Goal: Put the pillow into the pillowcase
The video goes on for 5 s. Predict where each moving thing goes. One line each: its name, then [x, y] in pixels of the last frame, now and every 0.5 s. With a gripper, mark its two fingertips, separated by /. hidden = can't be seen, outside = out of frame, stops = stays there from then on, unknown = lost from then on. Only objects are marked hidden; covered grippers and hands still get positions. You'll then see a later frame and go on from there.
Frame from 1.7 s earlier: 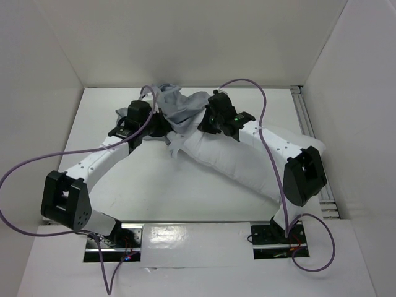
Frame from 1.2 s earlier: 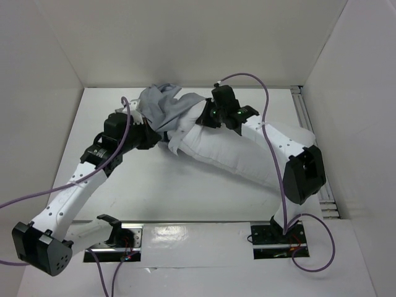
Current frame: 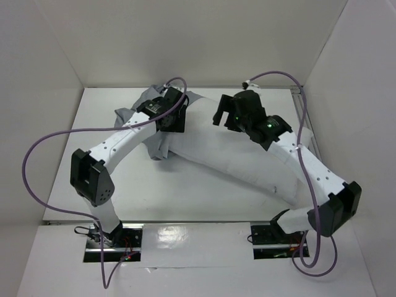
white pillow: [238, 144] [238, 144] [229, 149] [218, 155] [216, 156] [214, 157] [214, 157] [214, 157] [208, 151] [202, 152] [203, 163]
grey pillowcase: [157, 120] [158, 122] [155, 134] [152, 150] [145, 147] [141, 145] [141, 144] [142, 141] [146, 140] [148, 148] [147, 155]
robot's left gripper: [160, 127]/[178, 128] [168, 118]/[168, 118] [216, 111]/[216, 111] [209, 131]/[209, 131] [177, 103]/[198, 107] [148, 163]/[148, 163] [139, 188]/[154, 185] [147, 179]/[147, 179] [186, 166]/[186, 166] [202, 142]/[202, 142] [196, 148]/[196, 148]
robot's right gripper: [215, 117]/[236, 123] [246, 138]/[265, 145] [241, 123]/[241, 123] [230, 143]/[230, 143] [214, 137]/[234, 138] [206, 149]/[227, 141] [208, 156]/[229, 146] [221, 166]/[243, 161] [221, 166]/[221, 166] [223, 148]/[223, 148] [243, 160]/[243, 160]

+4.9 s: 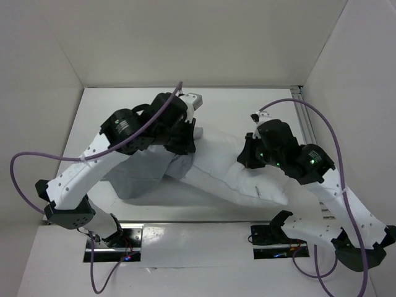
white pillow: [203, 163] [202, 163] [196, 146] [194, 143] [193, 143] [191, 137] [189, 128] [187, 145] [187, 145] [186, 143] [186, 135]
grey pillowcase: [148, 161] [141, 138] [141, 118] [138, 114] [136, 114] [139, 115] [142, 119] [136, 127] [136, 127] [135, 127] [133, 124]
robot's left gripper: [195, 149]/[195, 149] [206, 120]/[216, 121] [170, 71]/[175, 71] [130, 135]/[150, 134] [119, 140]/[134, 135] [164, 135]/[164, 135] [201, 144]/[201, 144] [187, 126]/[208, 132] [192, 104]/[209, 108] [198, 105]/[198, 105] [226, 117]/[226, 117]
robot's right gripper: [238, 158]/[238, 158] [226, 147]/[229, 148] [255, 89]/[275, 95] [230, 143]/[251, 145] [235, 161]/[254, 167] [227, 172]/[227, 172] [226, 145]/[226, 145] [229, 170]/[246, 173] [237, 158]/[253, 168] [233, 162]/[241, 168] [227, 145]/[227, 145]

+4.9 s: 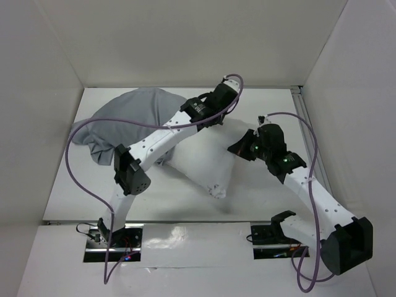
white pillow: [186, 134] [187, 136] [187, 140] [189, 140] [195, 135] [195, 133] [196, 134] [196, 134] [196, 133] [184, 128] [177, 161]
grey pillowcase: [133, 124] [133, 124] [134, 126] [142, 125] [164, 118] [159, 119] [159, 119] [160, 119] [160, 118] [157, 127] [148, 170]
robot's left gripper: [215, 115]/[215, 115] [202, 103]/[214, 106] [179, 111]/[196, 116] [183, 111]/[183, 111] [224, 143]/[224, 143] [205, 138]/[226, 144] [156, 168]/[176, 170] [164, 158]/[179, 159] [175, 157]/[175, 157] [198, 155]/[198, 155] [203, 130]/[203, 130]
robot's right gripper: [229, 149]/[229, 149] [229, 149]/[229, 149] [232, 157]/[232, 157] [233, 158]/[233, 158] [233, 160]/[233, 160] [238, 146]/[248, 151] [244, 133]/[262, 140] [238, 153]/[255, 159] [229, 175]/[244, 179] [222, 156]/[222, 156] [232, 137]/[232, 137]

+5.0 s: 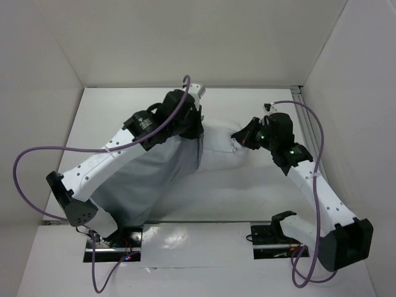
white pillow: [176, 164] [193, 151] [193, 128] [210, 121] [212, 122] [212, 123] [202, 111] [193, 116] [187, 126] stops
grey pillowcase: [147, 173] [155, 140] [157, 109] [183, 102] [178, 101] [178, 101] [173, 95] [166, 102] [163, 114] [163, 118] [163, 118]
robot's left gripper: [203, 130]/[203, 130] [202, 148]/[202, 148] [189, 97]/[210, 100] [162, 98]/[179, 99] [175, 124]/[190, 128] [181, 121]/[192, 123] [205, 120]/[205, 120] [225, 119]/[225, 119] [190, 125]/[210, 130] [155, 164]/[175, 167] [168, 165]/[183, 167]
robot's right gripper: [232, 137]/[232, 137] [250, 170]/[250, 170] [245, 134]/[250, 140] [274, 117]/[289, 130] [266, 127]/[283, 137] [253, 144]/[267, 154] [231, 147]/[231, 147] [223, 124]/[223, 124] [220, 138]/[235, 144] [226, 153]/[244, 158] [220, 159]/[236, 164]

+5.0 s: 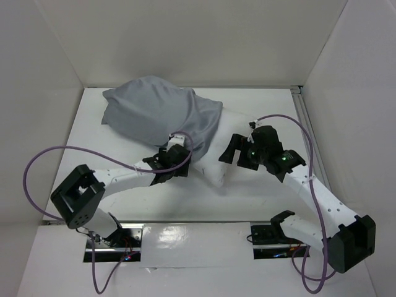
white pillow: [187, 126] [186, 124] [171, 119] [172, 153] [188, 162] [178, 161] [177, 161] [174, 157] [177, 137] [172, 159] [182, 155]
grey pillowcase: [163, 118] [163, 115] [153, 115] [141, 155] [156, 155] [144, 147] [143, 147] [143, 144] [152, 141] [149, 165] [163, 154]
robot's left gripper: [168, 166]/[184, 168] [177, 157]/[177, 157] [194, 137]/[194, 137] [215, 112]/[215, 112] [221, 106]/[228, 107] [177, 128]/[190, 130] [160, 169]/[174, 171] [182, 164]/[182, 164] [238, 136]/[238, 136] [239, 128]/[239, 128] [257, 152]/[257, 152]
robot's right gripper: [220, 159]/[236, 164] [211, 162]/[225, 166] [210, 134]/[210, 134] [225, 122]/[225, 122] [235, 148]/[237, 148] [248, 135]/[264, 144] [238, 166]/[252, 171] [215, 176]/[215, 176] [214, 126]/[214, 126] [223, 151]/[223, 151] [233, 160]/[233, 160]

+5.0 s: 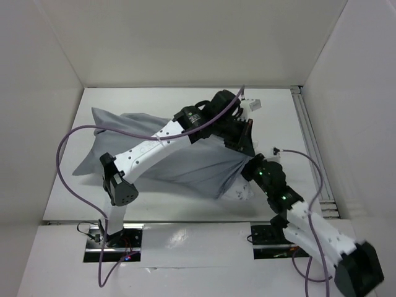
white pillow: [182, 155] [171, 170] [183, 161] [198, 149] [201, 141] [198, 137] [197, 134] [197, 133] [197, 132] [175, 132] [170, 151]
grey pillowcase: [163, 154] [150, 174] [165, 161] [184, 145] [189, 134] [186, 130] [186, 128] [185, 127] [185, 126] [165, 129] [146, 153]
robot's left gripper: [255, 155]/[255, 155] [228, 144]/[244, 149] [140, 164]/[157, 162] [164, 146]/[179, 147] [176, 167]/[191, 170] [185, 202]/[201, 208] [192, 191]/[207, 191] [201, 185]/[206, 184] [204, 182]/[204, 182] [220, 184]/[220, 184] [224, 139]/[224, 139]
robot's right gripper: [231, 160]/[231, 160] [223, 150]/[223, 150] [241, 156]/[241, 156] [245, 163]/[245, 163] [238, 163]/[238, 163] [235, 156]/[235, 156] [236, 153]/[236, 153] [235, 150]/[235, 150] [235, 150]/[235, 150] [227, 135]/[227, 135] [223, 133]/[223, 133]

